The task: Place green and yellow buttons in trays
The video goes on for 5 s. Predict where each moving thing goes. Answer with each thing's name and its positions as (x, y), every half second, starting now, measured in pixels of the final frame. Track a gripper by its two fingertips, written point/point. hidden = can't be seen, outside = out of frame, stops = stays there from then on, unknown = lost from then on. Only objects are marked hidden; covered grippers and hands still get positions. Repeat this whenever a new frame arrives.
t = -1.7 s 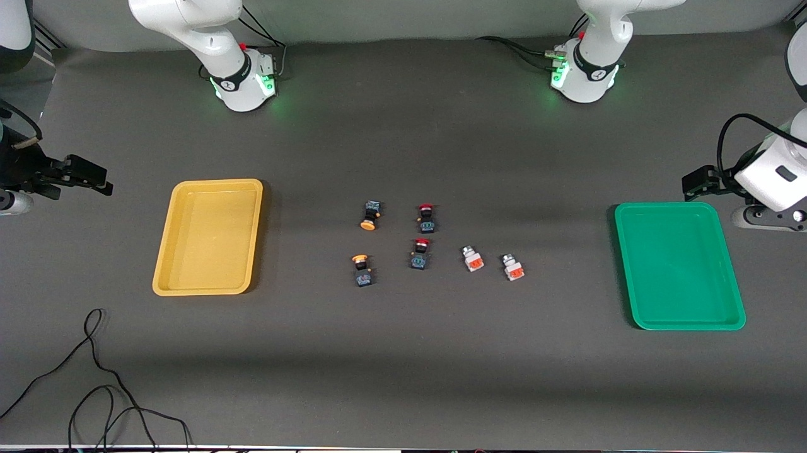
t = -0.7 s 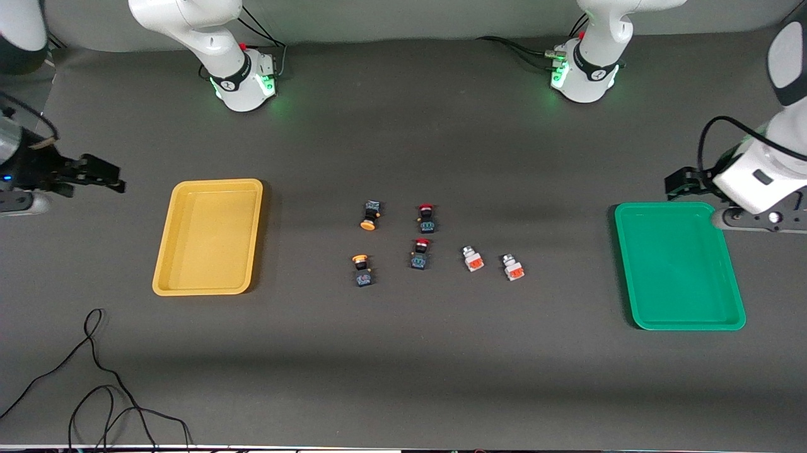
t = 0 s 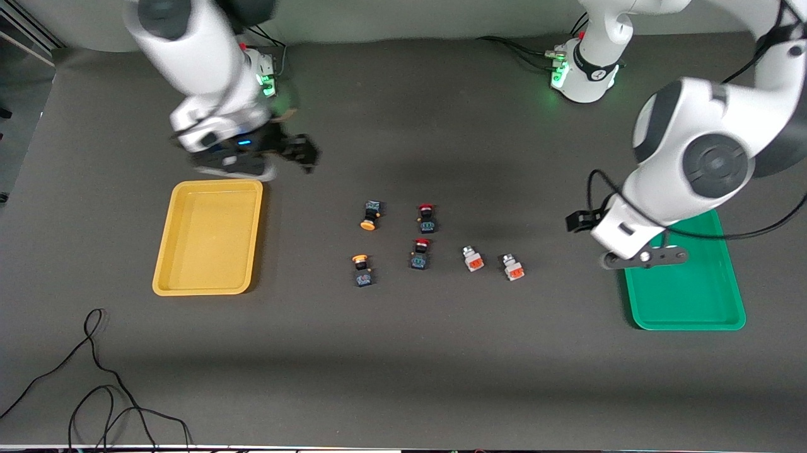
yellow-capped black button: (371, 215) (371, 215) (371, 215) hidden hidden hidden hidden hidden (170, 202) (172, 212) (173, 223)
white and orange button: (512, 267) (512, 267) (512, 267) (512, 267) (530, 263) (606, 247) (682, 230) (729, 248) (704, 264) stops
robot's left gripper: (578, 228)/(622, 224) (543, 256)/(580, 248) (509, 271)/(541, 262) (496, 277)/(525, 269) (511, 274)/(524, 270) (562, 259)/(578, 255) (676, 242)/(696, 241) (724, 258)/(742, 260) (698, 271)/(714, 273) (687, 268)/(720, 272) (692, 251)/(731, 255)
robot's right gripper: (265, 164)/(308, 171) (348, 150)/(386, 161) (348, 182)/(381, 191) (352, 206)/(381, 214) (355, 218)/(382, 226) (365, 224)/(375, 227) (360, 210)/(372, 214) (295, 196)/(310, 198) (162, 210)/(177, 208) (142, 229)/(155, 227) (167, 234)/(179, 232)

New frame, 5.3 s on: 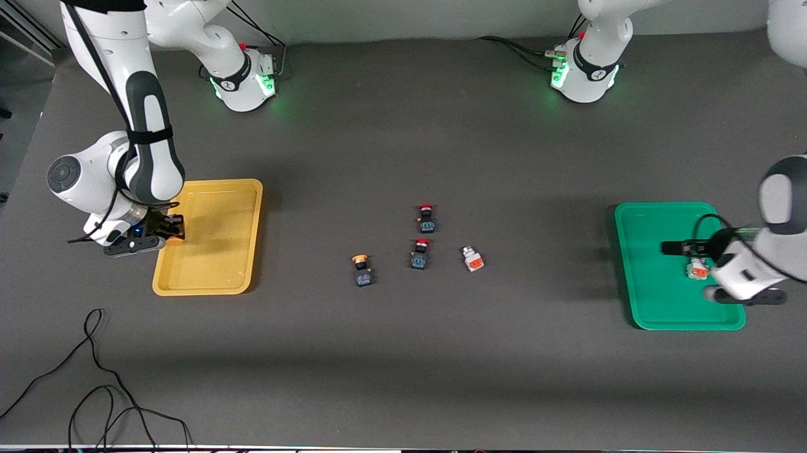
yellow-capped black button: (174, 230) (186, 236) (188, 239) (188, 239) hidden (188, 239) (188, 239) (188, 239) (188, 239) (188, 239) hidden
yellow-capped black button: (362, 269) (362, 269) (362, 269) (362, 269) (362, 269) (362, 269) hidden hidden hidden hidden (284, 233)
white and orange button: (473, 258) (473, 258) (473, 258) (473, 258) hidden hidden hidden (675, 244) (670, 261) (656, 265) (657, 265)
robot's left gripper: (663, 248)/(703, 248) (548, 260)/(585, 251) (478, 276)/(509, 262) (461, 273)/(490, 258) (465, 267)/(482, 259) (486, 266)/(500, 259) (590, 244)/(608, 239) (674, 252)/(692, 252) (660, 271)/(675, 272) (647, 270)/(673, 271) (690, 237)/(734, 240)
robot's right gripper: (170, 239)/(181, 237) (176, 242)/(190, 239) (162, 252)/(194, 244) (144, 262)/(183, 253) (246, 261)/(286, 257) (309, 250)/(347, 249) (335, 264)/(370, 264) (347, 275)/(379, 274) (356, 279)/(370, 278) (357, 267)/(372, 266) (282, 246)/(300, 245)

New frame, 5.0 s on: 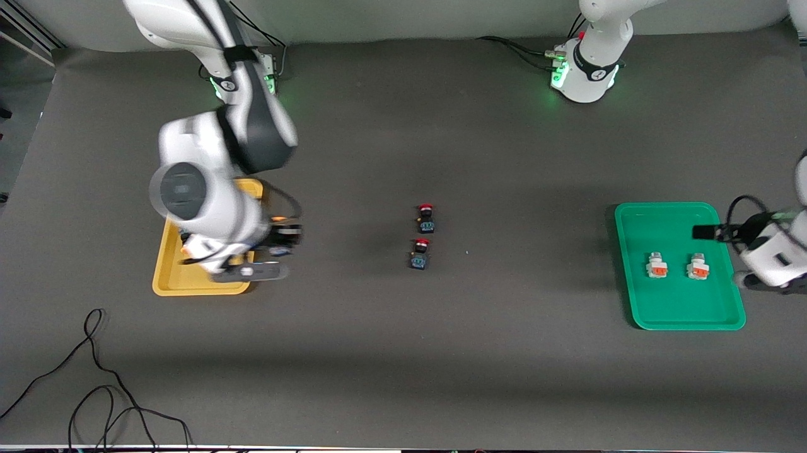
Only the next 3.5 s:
yellow-capped black button: (284, 233) (195, 232) (217, 234) (222, 236) (226, 237) stops
robot's left gripper: (694, 234)/(739, 237) (729, 201)/(787, 208) (708, 200)/(764, 209) (708, 196)/(764, 204) (688, 196)/(745, 202) (682, 193)/(736, 199) (676, 201)/(730, 207) (678, 200)/(731, 206)
robot's right gripper: (274, 245)/(291, 244) (187, 240)/(203, 238) (212, 240)/(225, 238) (208, 246)/(237, 241) (183, 240)/(221, 234) (134, 219)/(178, 212) (91, 200)/(138, 193) (79, 188)/(124, 183)

